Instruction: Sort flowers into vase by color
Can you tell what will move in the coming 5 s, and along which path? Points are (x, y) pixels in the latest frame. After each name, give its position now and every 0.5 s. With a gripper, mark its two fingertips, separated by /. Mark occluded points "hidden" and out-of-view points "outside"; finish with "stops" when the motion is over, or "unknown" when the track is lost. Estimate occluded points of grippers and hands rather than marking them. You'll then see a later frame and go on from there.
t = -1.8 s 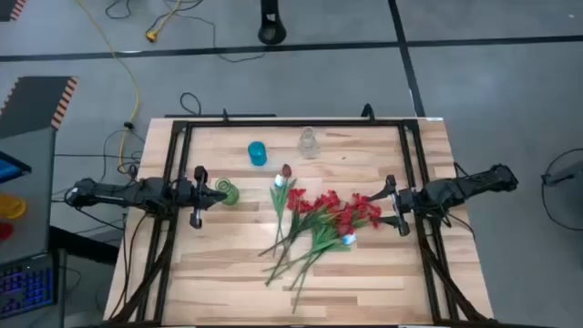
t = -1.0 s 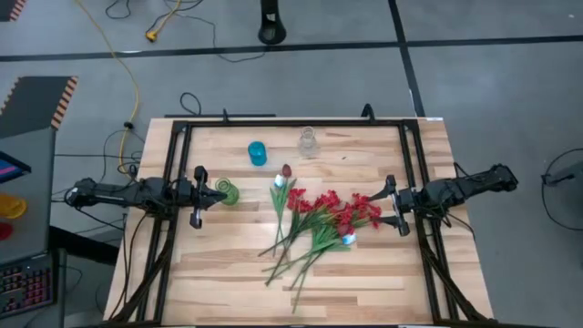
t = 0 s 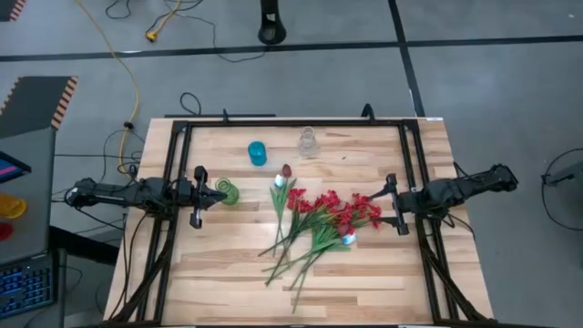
robot's right gripper: (370, 219)/(366, 199) (374, 215)/(369, 195) (374, 202)/(368, 188) (356, 204)/(354, 187) (324, 220)/(325, 199) (310, 233)/(307, 213) (309, 235)/(305, 217) (313, 232)/(310, 215) (314, 229)/(311, 216) (312, 223)/(311, 221) (313, 221)/(312, 219)

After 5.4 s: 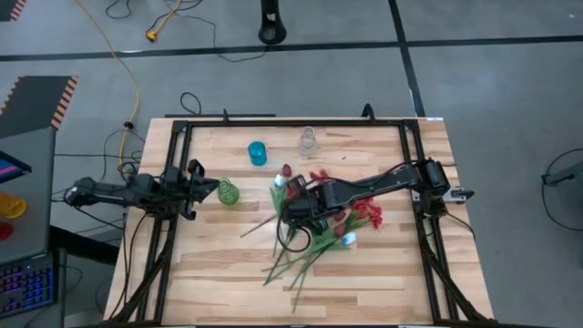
red flower bunch: (297, 197) (282, 174) (278, 174) (274, 173) (271, 173) (270, 172) (269, 170) (269, 166) (262, 149) (234, 126) (212, 124)
robot's left gripper: (219, 181)/(219, 183) (229, 178)/(228, 185) (244, 180)/(244, 187) (255, 184)/(257, 191) (256, 186)/(258, 194) (258, 188)/(260, 194) (259, 190)/(259, 191) (259, 185)/(259, 186) (254, 166)/(254, 166) (227, 144)/(228, 145) (219, 147)/(219, 148)
robot's right gripper: (299, 205)/(298, 203) (280, 181)/(278, 180) (264, 183)/(263, 182) (264, 185)/(262, 184) (263, 184)/(262, 184) (261, 184)/(260, 183) (262, 184)/(260, 183) (263, 187)/(258, 181) (263, 192)/(261, 182) (273, 189)/(272, 178) (281, 178)/(282, 167)

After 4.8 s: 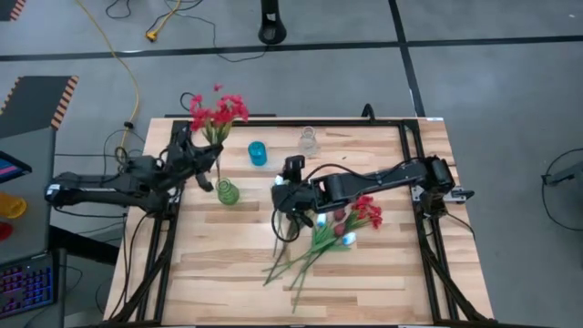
red flower bunch: (219, 124) (201, 124) (228, 109) (247, 101) (253, 101) (260, 102) (260, 103) (261, 108) stops
robot's left gripper: (222, 146)/(223, 146) (221, 143)/(221, 144) (235, 125)/(235, 126) (257, 113)/(258, 114) (257, 112)/(257, 112) (260, 115)/(260, 116) (259, 114)/(261, 117) (256, 114)/(262, 122) (247, 117)/(254, 127) (243, 129)/(250, 140) (257, 165)/(259, 178)
robot's right gripper: (280, 184)/(281, 173) (267, 172)/(269, 160) (265, 158)/(268, 146) (266, 159)/(268, 148) (266, 159)/(268, 148) (266, 159)/(268, 148) (266, 159)/(268, 148) (266, 159)/(268, 148) (270, 164)/(273, 152) (283, 180)/(285, 168) (296, 182)/(298, 170)

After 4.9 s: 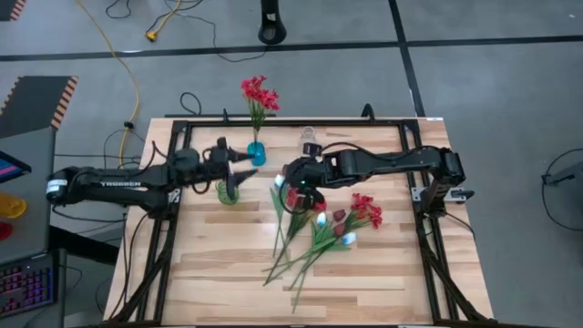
red flower bunch: (295, 223) (295, 223) (295, 223) (295, 223) (297, 222) (299, 220) (302, 208) (305, 188) (316, 158) (313, 136) (249, 125)
robot's left gripper: (255, 158)/(258, 171) (262, 189)/(264, 203) (283, 204)/(287, 217) (290, 215)/(295, 227) (287, 225)/(294, 235) (289, 228)/(292, 233) (294, 227)/(294, 228) (297, 201)/(297, 202) (307, 169)/(307, 169) (299, 153)/(299, 153) (252, 144)/(252, 144)
robot's right gripper: (296, 182)/(297, 170) (297, 182)/(299, 170) (302, 177)/(304, 165) (315, 171)/(318, 159) (320, 176)/(324, 165) (318, 181)/(321, 170) (323, 174)/(327, 164) (338, 166)/(342, 155) (343, 172)/(347, 164) (337, 179)/(341, 170) (328, 181)/(332, 172)

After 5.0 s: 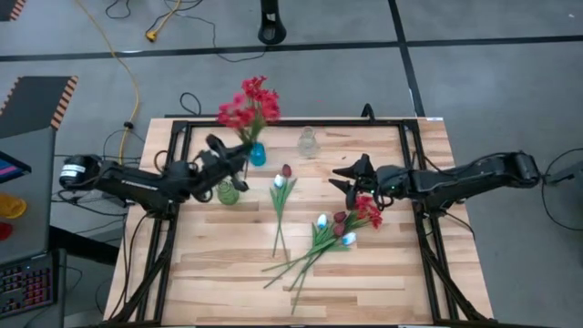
red flower bunch: (249, 125) (254, 116) (258, 107) (263, 101) (265, 104) (267, 106) (266, 108) (266, 110) (266, 111) (268, 114) (269, 116)
robot's left gripper: (252, 144)/(252, 144) (246, 123)/(247, 123) (260, 111)/(260, 111) (265, 113)/(265, 113) (267, 117)/(267, 118) (267, 119)/(268, 120) (264, 124)/(264, 124) (264, 123)/(264, 124) (261, 118)/(263, 121) stops
robot's right gripper: (328, 181)/(332, 172) (319, 182)/(323, 173) (314, 186)/(318, 177) stops

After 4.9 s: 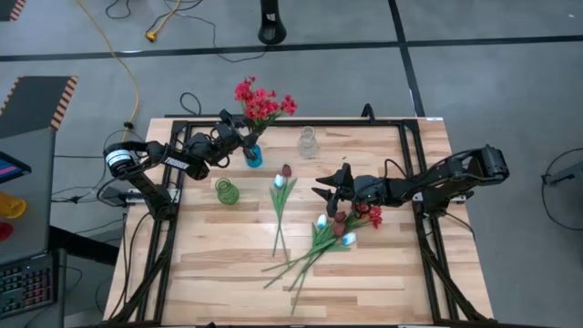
robot's left gripper: (258, 115)/(265, 125) (254, 116)/(261, 127) (240, 125)/(246, 136) (239, 145)/(243, 157) (242, 153)/(245, 165) stops
robot's right gripper: (312, 189)/(316, 181) (312, 189)/(316, 181) (311, 189)/(315, 182) (299, 188)/(302, 180) (281, 200)/(286, 192) (284, 196)/(291, 190) (282, 199)/(289, 194) (281, 206)/(288, 200) (286, 203)/(290, 200) (288, 201)/(288, 201) (290, 196)/(290, 196)

